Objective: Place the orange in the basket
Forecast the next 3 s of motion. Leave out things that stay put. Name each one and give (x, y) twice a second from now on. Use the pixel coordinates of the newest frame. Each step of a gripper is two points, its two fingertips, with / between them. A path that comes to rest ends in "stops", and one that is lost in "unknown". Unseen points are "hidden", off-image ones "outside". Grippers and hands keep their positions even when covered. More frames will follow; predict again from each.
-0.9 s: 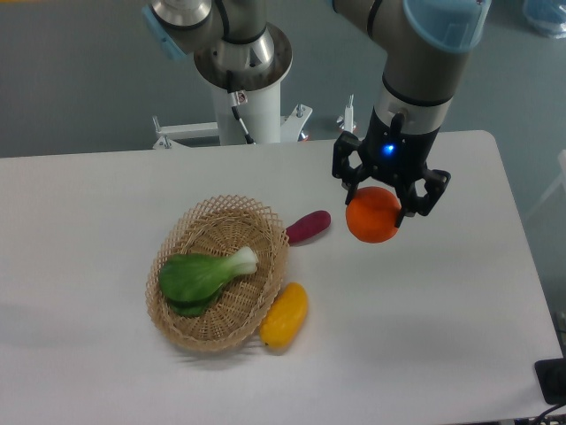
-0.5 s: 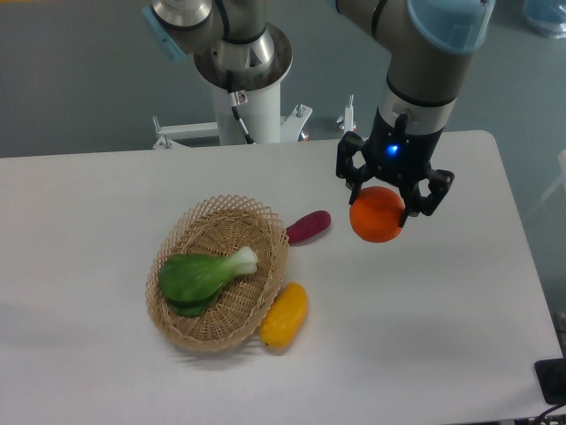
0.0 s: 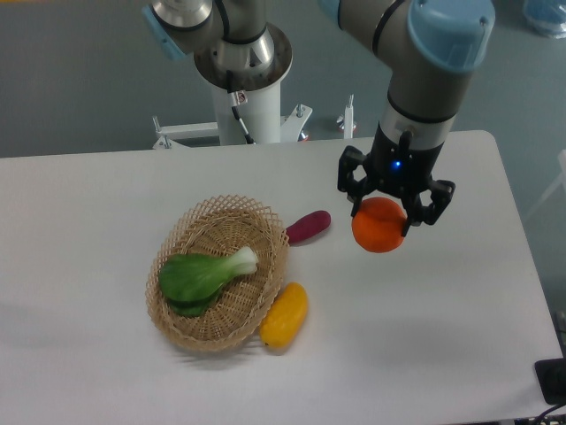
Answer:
orange: (378, 225) (326, 261) (267, 288) (233, 303) (226, 307) (226, 311) (226, 313)
gripper: (400, 230)/(358, 214) (347, 262)/(304, 256) (267, 288)/(228, 285) (249, 303)/(213, 301) (242, 304)/(207, 302) (250, 306)/(199, 304) (266, 316)/(209, 313)

